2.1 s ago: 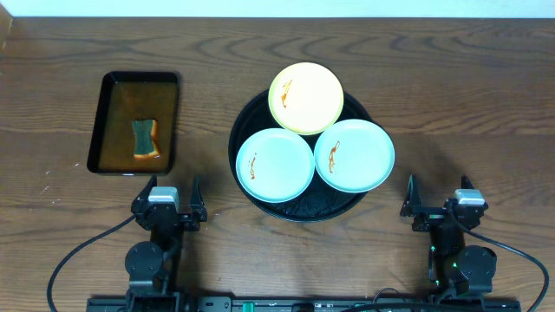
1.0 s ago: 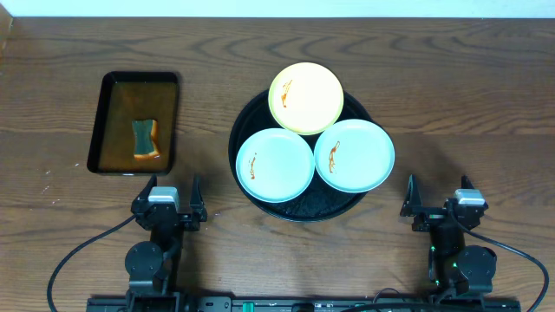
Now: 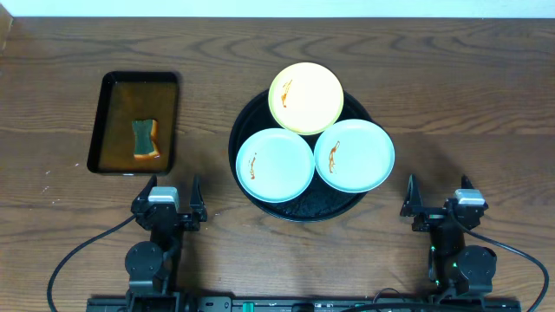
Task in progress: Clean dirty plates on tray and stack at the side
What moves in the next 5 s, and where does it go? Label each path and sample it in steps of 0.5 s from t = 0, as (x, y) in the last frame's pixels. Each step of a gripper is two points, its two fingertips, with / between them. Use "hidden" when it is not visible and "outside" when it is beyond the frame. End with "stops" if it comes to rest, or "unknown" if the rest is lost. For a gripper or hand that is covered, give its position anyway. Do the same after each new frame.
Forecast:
robot's left gripper: (158, 176)/(197, 177) (158, 176)/(196, 177) (207, 176)/(235, 191) (214, 178)/(235, 206) (209, 156)/(235, 179) (145, 121)/(187, 117) (119, 93)/(160, 82) (102, 112)/(133, 95) (128, 138)/(155, 126) (135, 142)/(159, 133) (145, 145)/(151, 143)

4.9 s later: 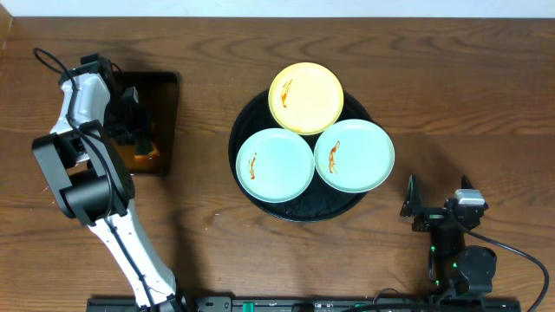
orange and green sponge: (146, 139) (144, 138) (140, 131) (140, 129) (141, 130) (134, 119) (115, 84) (127, 102) (128, 104) (129, 105) (111, 84)
robot's left gripper: (143, 145)/(154, 142) (147, 138)/(150, 137) (135, 135)/(156, 128) (134, 143)/(155, 136) (137, 138)/(150, 134) (134, 123)/(136, 123) (109, 85)/(111, 85) (126, 108)/(127, 107) (100, 73)/(102, 73) (130, 115)/(131, 115) (98, 75)/(100, 74)

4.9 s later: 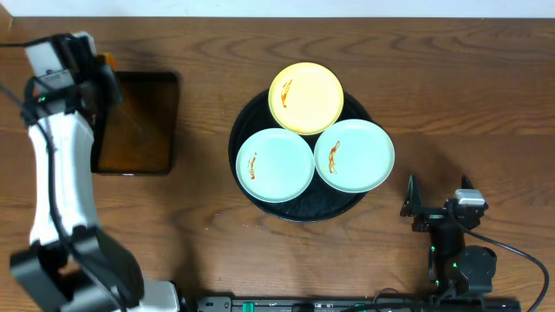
orange and green sponge: (107, 78) (129, 107) (90, 50) (134, 116) (111, 82) (114, 88) stops
robot's left gripper: (103, 82)/(105, 81) (128, 117)/(129, 116) (88, 57)/(90, 56) (132, 124)/(134, 123) (108, 90)/(110, 90) (111, 95)/(113, 94) stops
robot's right gripper: (412, 176)/(461, 178) (412, 176)/(461, 178) (413, 176)/(461, 178) (415, 169)/(464, 165) (382, 179)/(427, 142) (346, 95)/(362, 72) (297, 121)/(319, 116) (304, 128)/(316, 126) (299, 136)/(309, 134) (301, 142)/(310, 140) (304, 149)/(306, 148)

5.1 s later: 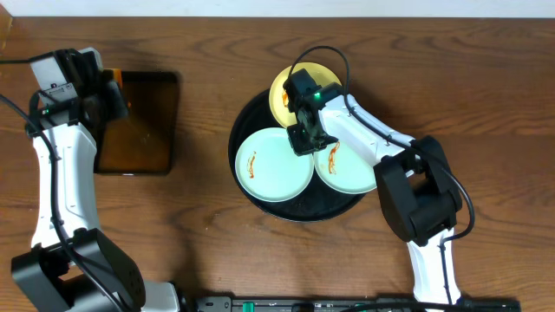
orange and green sponge: (115, 89) (117, 81) (148, 84) (207, 103) (247, 128) (258, 144) (261, 153) (261, 156) (262, 157) (260, 156) (251, 141)
light blue plate: (274, 165) (270, 159) (269, 157) (269, 157) (268, 156) stops
light blue plate: (354, 157) (349, 165) (348, 168) (348, 168) (347, 169) (347, 169) (346, 170) (345, 171) stops
yellow plate: (307, 99) (314, 100) (317, 100) stops
robot's left gripper: (112, 97)/(114, 97) (113, 84)/(115, 84) (145, 88)/(146, 88) (213, 105)/(215, 105) (258, 137)/(259, 137) (260, 152)/(262, 151) (263, 156)/(265, 155) (237, 154)/(239, 154) (270, 151)/(271, 151) (249, 166)/(250, 165) (249, 137)/(250, 137)

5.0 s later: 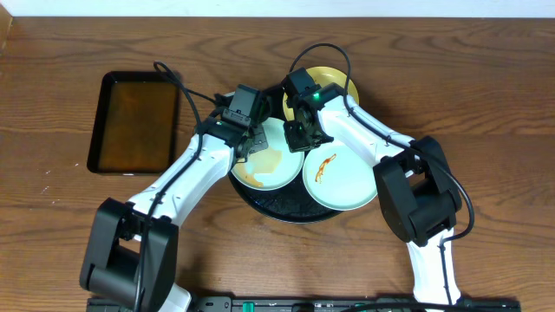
orange and green sponge: (251, 141) (255, 148) (259, 155) (211, 140) (198, 119) (239, 141) (258, 150) (248, 153) (225, 149) (203, 144) (185, 141)
robot's left gripper: (249, 137)/(250, 137) (272, 158)/(273, 158) (236, 161)/(238, 161) (197, 116)/(199, 115) (198, 122)/(199, 121) (242, 145)/(243, 144) (262, 154)/(264, 154) (243, 156)/(245, 156) (221, 133)/(223, 133) (191, 132)/(193, 131) (183, 139)/(185, 138)
robot's right gripper: (300, 145)/(300, 145) (300, 145)/(300, 145) (300, 145)/(300, 145) (300, 149)/(300, 149) (293, 136)/(293, 136) (302, 136)/(302, 136) (302, 144)/(302, 144) (302, 145)/(302, 145) (302, 145)/(302, 145) (301, 130)/(301, 130) (291, 136)/(306, 133)

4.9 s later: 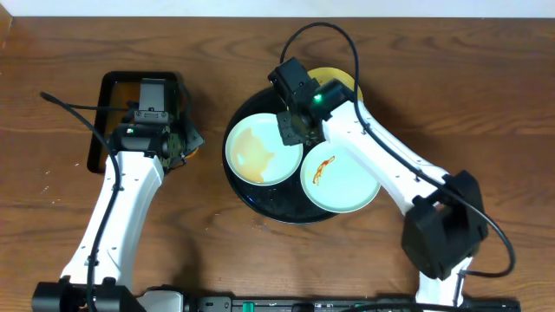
light blue plate: (264, 149) (264, 151) (264, 153) (265, 150) (267, 143) (275, 122) (284, 97) (285, 95) (280, 99) (293, 108) (344, 108)
robot's right gripper: (292, 132)/(305, 129) (293, 147)/(307, 144) (295, 150)/(301, 148) (303, 139)/(303, 139) (300, 123)/(300, 123) (307, 102)/(307, 102) (304, 76)/(304, 76) (293, 72)/(293, 72) (289, 70)/(289, 70) (304, 94)/(304, 94) (399, 83)/(399, 83)

